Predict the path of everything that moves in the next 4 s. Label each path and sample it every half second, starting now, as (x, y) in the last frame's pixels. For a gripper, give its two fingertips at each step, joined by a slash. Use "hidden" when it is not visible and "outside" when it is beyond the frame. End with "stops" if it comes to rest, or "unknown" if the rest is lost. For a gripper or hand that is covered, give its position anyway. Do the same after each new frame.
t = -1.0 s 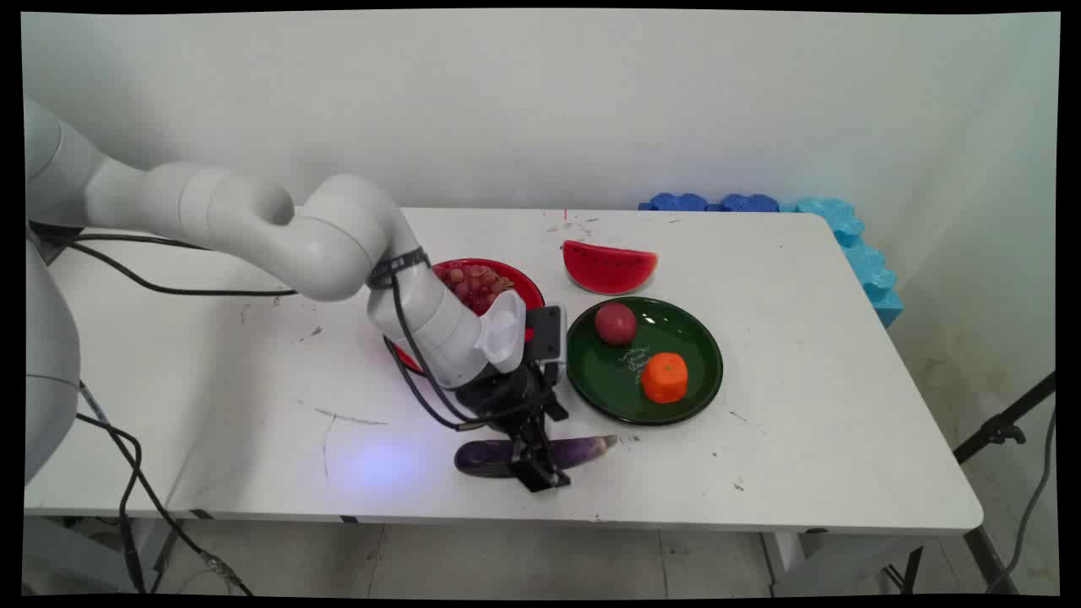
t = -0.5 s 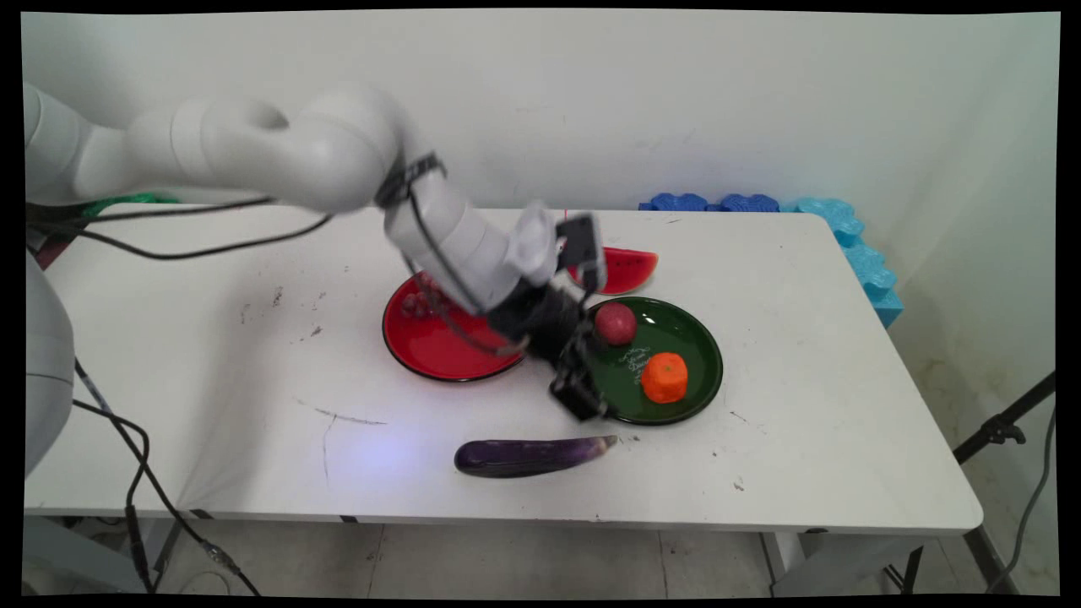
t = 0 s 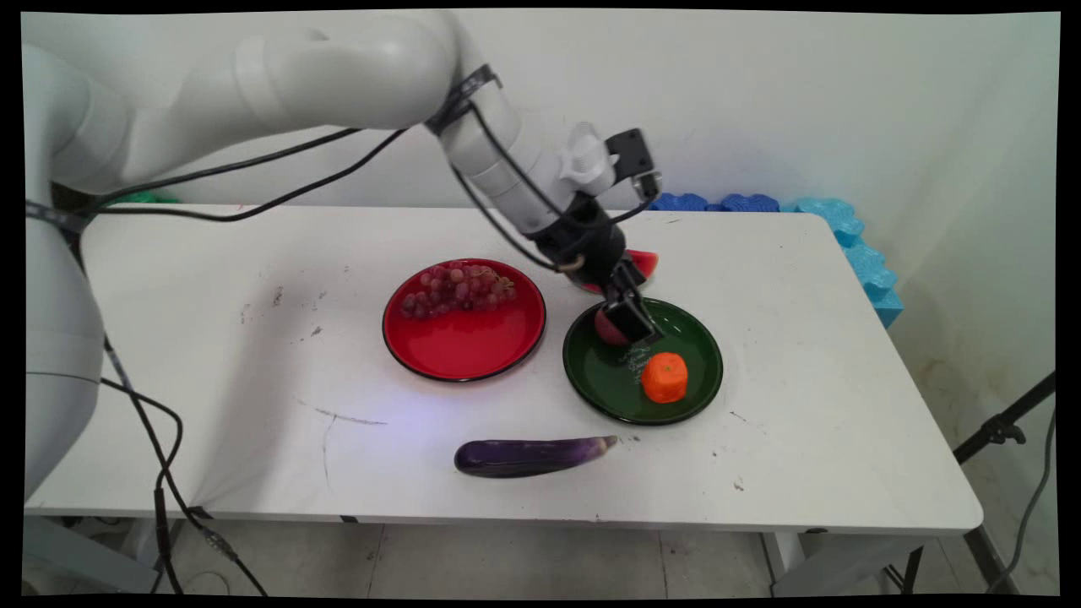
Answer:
orange fruit: (664, 377) (664, 378) (663, 378) (658, 372) (652, 367) (626, 353) (557, 369) (524, 385) (527, 397)
black robot gripper: (644, 341)/(654, 329) (661, 361)/(658, 340) (674, 378)/(661, 350) (666, 379)/(655, 350) (657, 380)/(649, 350) (629, 367)/(623, 335) (557, 385)/(555, 348) (521, 402)/(523, 363) (521, 415)/(524, 365)

